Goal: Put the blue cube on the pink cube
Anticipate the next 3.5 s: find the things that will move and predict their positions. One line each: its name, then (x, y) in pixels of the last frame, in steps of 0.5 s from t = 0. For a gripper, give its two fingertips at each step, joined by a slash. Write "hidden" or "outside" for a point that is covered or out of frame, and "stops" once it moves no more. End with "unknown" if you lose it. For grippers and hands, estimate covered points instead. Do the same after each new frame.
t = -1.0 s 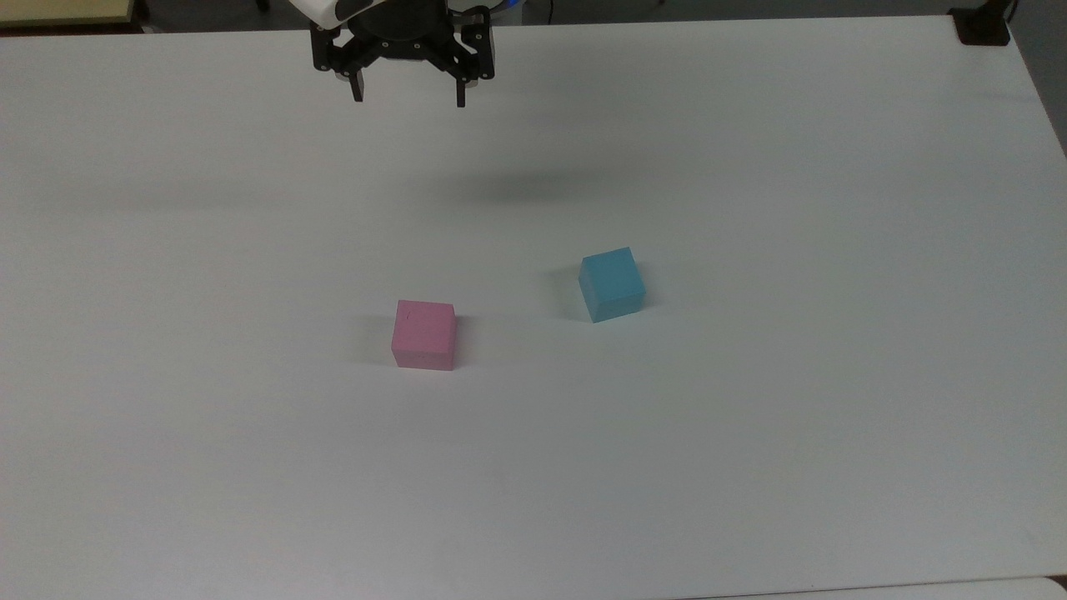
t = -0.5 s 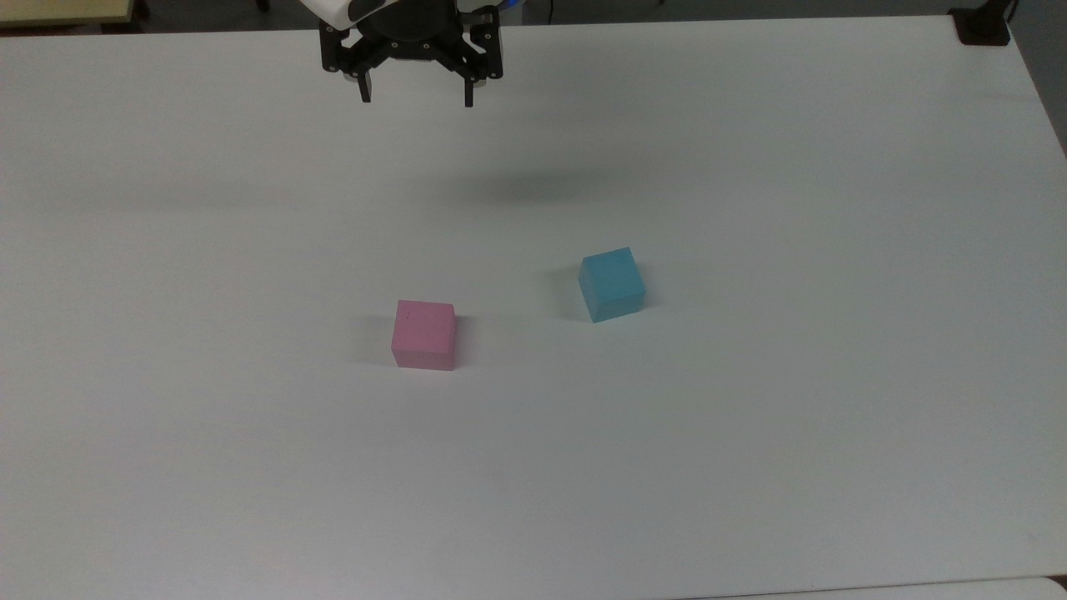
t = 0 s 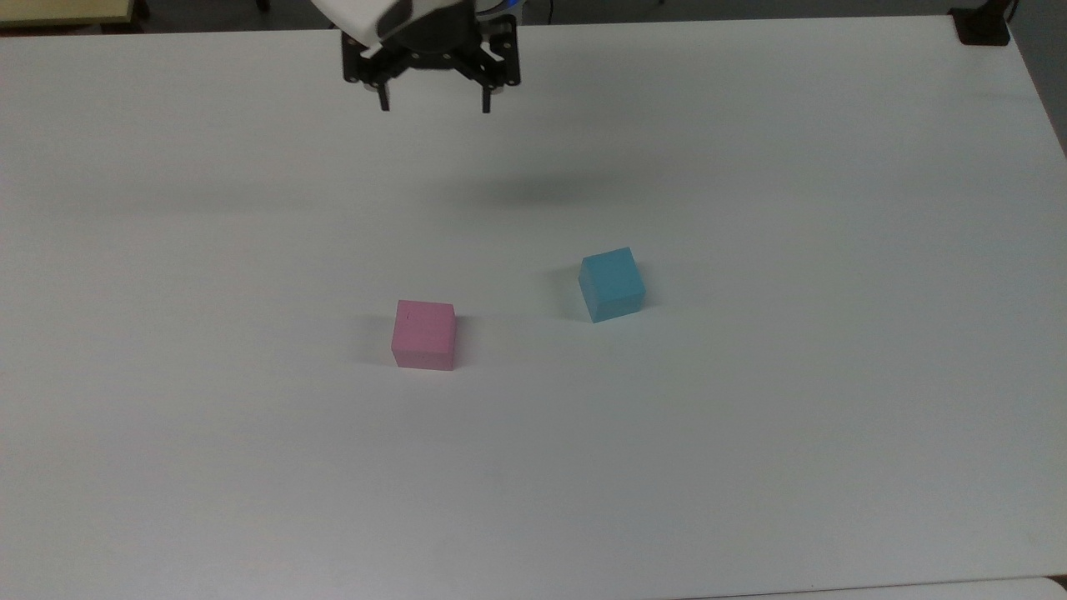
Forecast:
blue cube: (612, 285) (612, 285) (612, 285) (612, 285) (559, 277) (419, 283) (412, 313) (412, 313)
gripper: (391, 107)/(482, 108) (516, 188)/(597, 175) (573, 258)/(646, 244) (583, 283)/(650, 270) (543, 272)/(588, 267) (395, 274)/(443, 278) (390, 305)/(442, 309) (349, 235)/(437, 244)

